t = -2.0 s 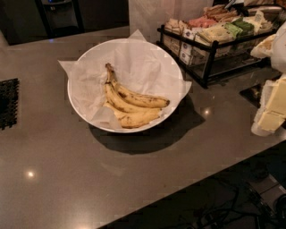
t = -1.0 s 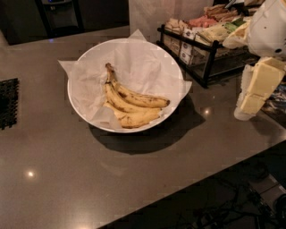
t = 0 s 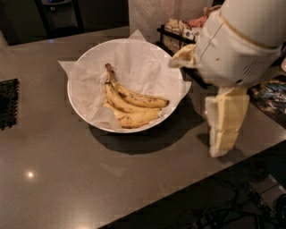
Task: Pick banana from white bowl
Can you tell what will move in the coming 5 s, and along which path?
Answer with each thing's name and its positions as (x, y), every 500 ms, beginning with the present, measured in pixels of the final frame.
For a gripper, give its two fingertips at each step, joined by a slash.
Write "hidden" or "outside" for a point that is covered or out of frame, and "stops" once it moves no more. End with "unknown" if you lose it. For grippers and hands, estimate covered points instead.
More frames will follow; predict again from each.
robot gripper: (217, 154)/(170, 64) (194, 173)/(153, 81) (177, 169)/(145, 85) (166, 155)/(141, 82) (161, 148)/(137, 82) (156, 133)/(134, 62) (151, 122)/(136, 55) (139, 117)/(134, 56) (133, 114)/(130, 55) (128, 117)/(128, 57) (123, 117)/(123, 60)

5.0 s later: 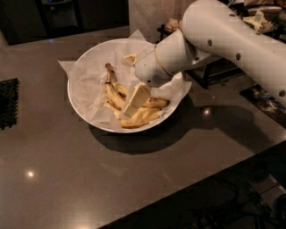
robot gripper: (123, 117)/(123, 60) (120, 116)/(120, 60) (114, 113)/(115, 65) (111, 111)/(112, 66) (110, 108)/(114, 63) (113, 104)/(119, 66) (110, 104)/(119, 70) (109, 105)/(115, 73) (108, 106)/(111, 76) (106, 102)/(110, 80) (106, 98)/(110, 80)

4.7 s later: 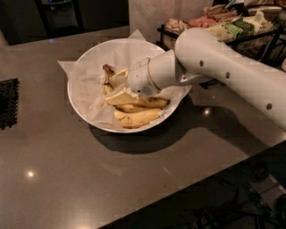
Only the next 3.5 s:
spotted yellow banana: (122, 101) (123, 99) (121, 89) (117, 75) (116, 65) (117, 59) (120, 59) (121, 59)
robot gripper: (106, 101)/(110, 81) (107, 97)/(111, 79) (105, 84)/(109, 66) (102, 67)/(105, 48) (100, 55)/(103, 37) (102, 49)/(104, 30) (107, 51)/(108, 30) (108, 55)/(109, 31)

